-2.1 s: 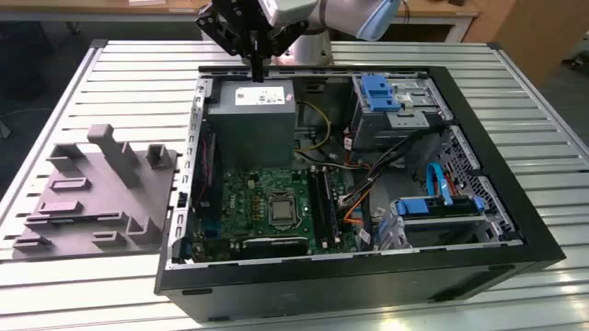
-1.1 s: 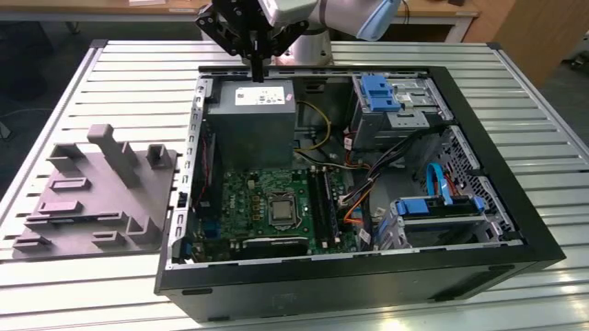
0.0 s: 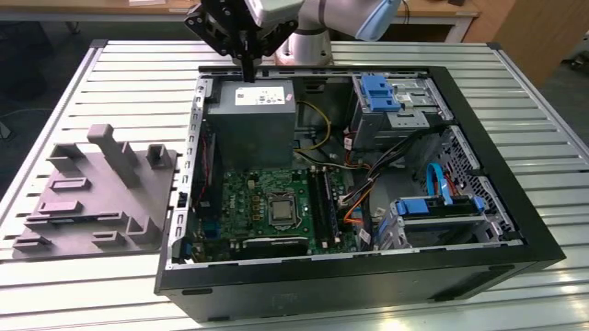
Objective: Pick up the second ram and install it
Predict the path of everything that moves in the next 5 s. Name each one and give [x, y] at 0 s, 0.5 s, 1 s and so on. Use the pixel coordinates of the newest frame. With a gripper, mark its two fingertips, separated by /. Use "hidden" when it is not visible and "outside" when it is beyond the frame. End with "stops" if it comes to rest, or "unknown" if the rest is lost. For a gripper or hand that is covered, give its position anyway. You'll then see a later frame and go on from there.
gripper: [252, 86]/[252, 86] [245, 86]/[245, 86] [240, 87]/[240, 87] [237, 87]/[237, 87] [234, 87]/[234, 87] [232, 87]/[232, 87] [226, 87]/[226, 87] [218, 87]/[218, 87] [209, 88]/[209, 88] [200, 88]/[200, 88] [192, 88]/[192, 88]

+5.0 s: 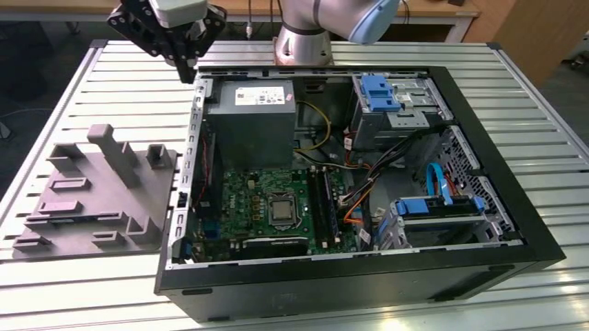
gripper: [192, 88]/[192, 88] [184, 89]/[184, 89] [175, 89]/[175, 89] [167, 89]/[167, 89] [160, 90]/[160, 90] [151, 90]/[151, 90] [143, 90]/[143, 90] [133, 91]/[133, 91] [123, 91]/[123, 91] [112, 92]/[111, 92] [104, 93]/[104, 93]

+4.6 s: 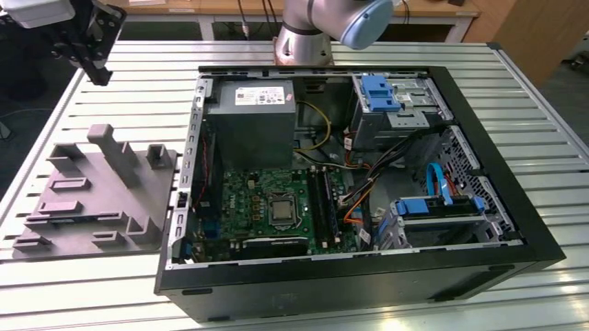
gripper: [110, 92]/[110, 92] [102, 93]/[102, 93] [95, 94]/[95, 94] [88, 97]/[88, 97] [80, 100]/[80, 100] [73, 104]/[72, 104] [66, 108]/[66, 108] [60, 112]/[60, 112] [56, 116]/[56, 116] stops

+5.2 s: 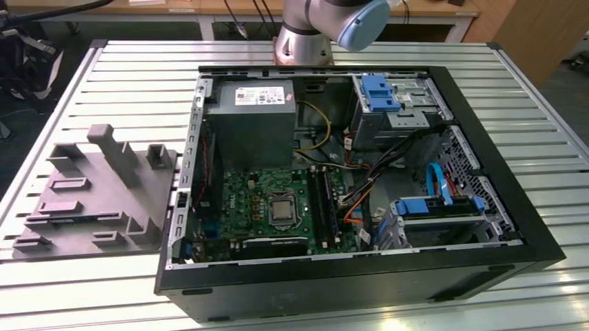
gripper: [55, 119]/[55, 119] [57, 124]/[57, 124] [59, 131]/[59, 131] [59, 138]/[59, 138] [57, 145]/[57, 145] [55, 153]/[55, 153] [54, 161]/[54, 161] [52, 168]/[52, 168] [50, 174]/[50, 174] [49, 181]/[48, 181] [48, 184]/[48, 184]

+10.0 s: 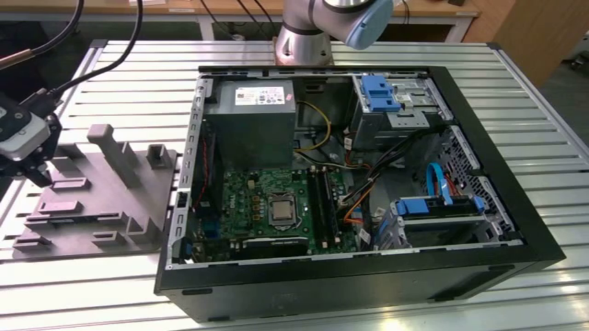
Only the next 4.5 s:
gripper: [53, 191]/[53, 191] [54, 192]/[54, 192] [55, 193]/[55, 193] [55, 194]/[55, 195] [56, 196]/[56, 196] [57, 197]/[57, 197] [57, 198]/[57, 198] stops

